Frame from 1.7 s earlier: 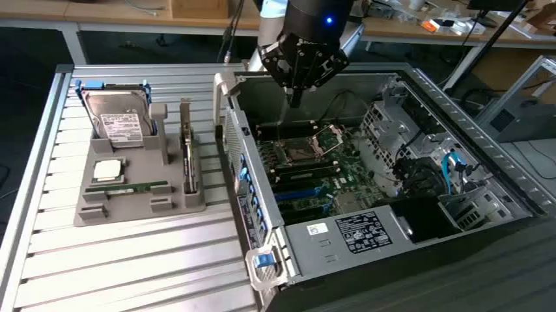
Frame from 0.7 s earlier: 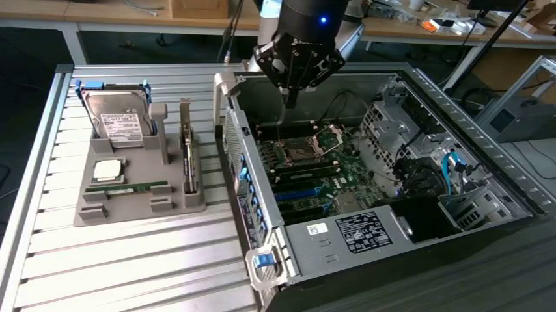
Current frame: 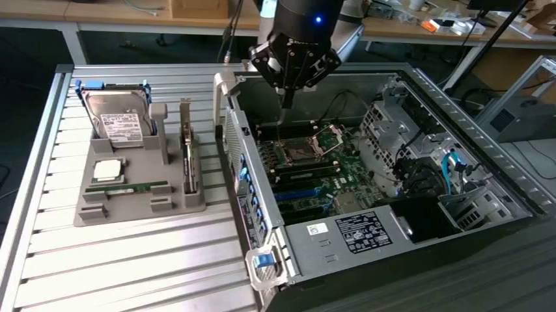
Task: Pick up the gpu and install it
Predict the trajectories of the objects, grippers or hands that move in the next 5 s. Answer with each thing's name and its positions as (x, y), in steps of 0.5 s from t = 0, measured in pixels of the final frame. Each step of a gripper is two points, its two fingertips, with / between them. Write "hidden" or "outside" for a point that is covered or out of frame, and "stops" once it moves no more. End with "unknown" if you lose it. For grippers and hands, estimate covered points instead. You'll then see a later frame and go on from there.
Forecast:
gripper: (284, 103)/(284, 103) (282, 103)/(282, 103) (278, 104)/(278, 104) (276, 104)/(276, 104) (274, 104)/(273, 104) (268, 105)/(268, 105) (266, 105)/(266, 105) (264, 105)/(264, 105) (263, 105)/(262, 105) stops

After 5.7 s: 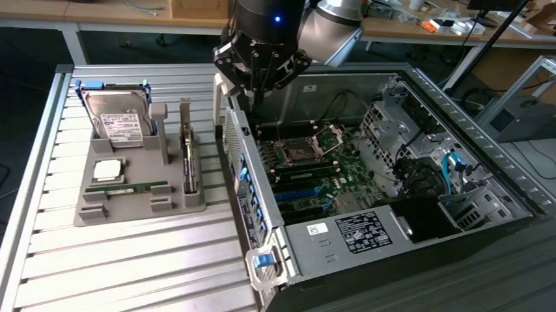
gripper: (256, 106)/(256, 106) (253, 106)/(253, 106) (252, 106)/(251, 106) (249, 106)/(249, 106) (247, 106)/(247, 106) (246, 106)/(245, 106) (244, 107)/(244, 107) (243, 107)/(243, 107) (241, 107)/(241, 107) stops

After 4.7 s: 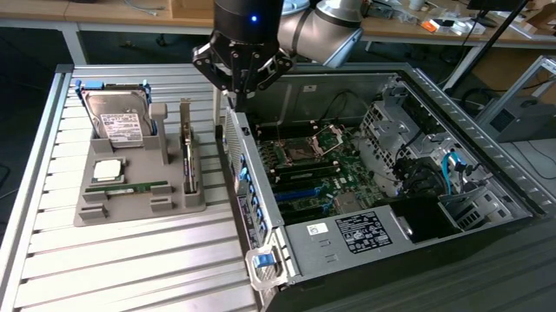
gripper: (239, 107)/(239, 107) (237, 107)/(237, 107) (235, 107)/(235, 107) (234, 107)/(234, 107) (232, 108)/(232, 108) (231, 108)/(230, 108) (229, 108)/(229, 108) (228, 108)/(227, 108) stops

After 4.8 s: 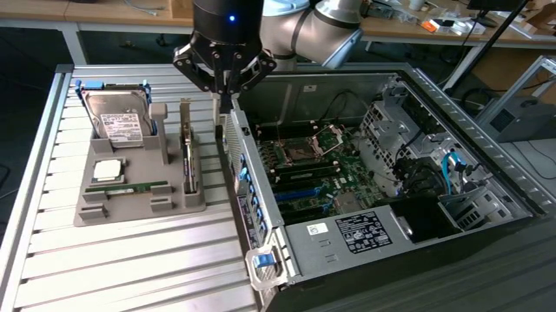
gripper: (224, 108)/(224, 108) (223, 108)/(222, 108) (220, 109)/(220, 109) (219, 109)/(218, 109) (217, 109)/(217, 109) (215, 109)/(215, 109) (213, 109)/(213, 109) (211, 109)/(211, 109) (210, 109)/(210, 109) stops

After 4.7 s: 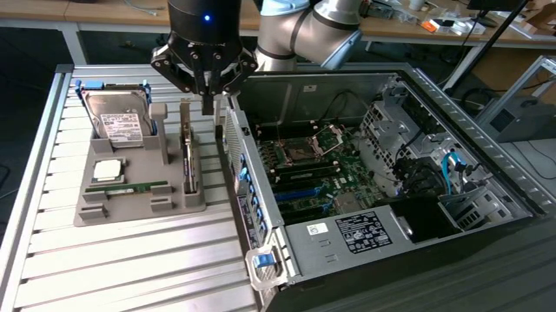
gripper: (207, 110)/(207, 110) (206, 110)/(206, 110) (204, 110)/(204, 110) (203, 110)/(203, 110) (202, 110)/(201, 110) (200, 110)/(200, 110) (198, 110)/(198, 110) (196, 111)/(196, 111) (194, 111)/(194, 111) stops

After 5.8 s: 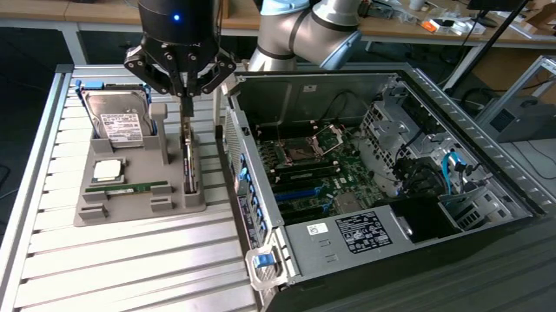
gripper: (188, 111)/(188, 111) (186, 111)/(186, 111) (185, 111)/(185, 111) (183, 112)/(183, 112) (182, 112)/(182, 112) (180, 112)/(180, 112) (179, 112)/(178, 112) (177, 112)/(177, 112) (175, 112)/(175, 112) stops

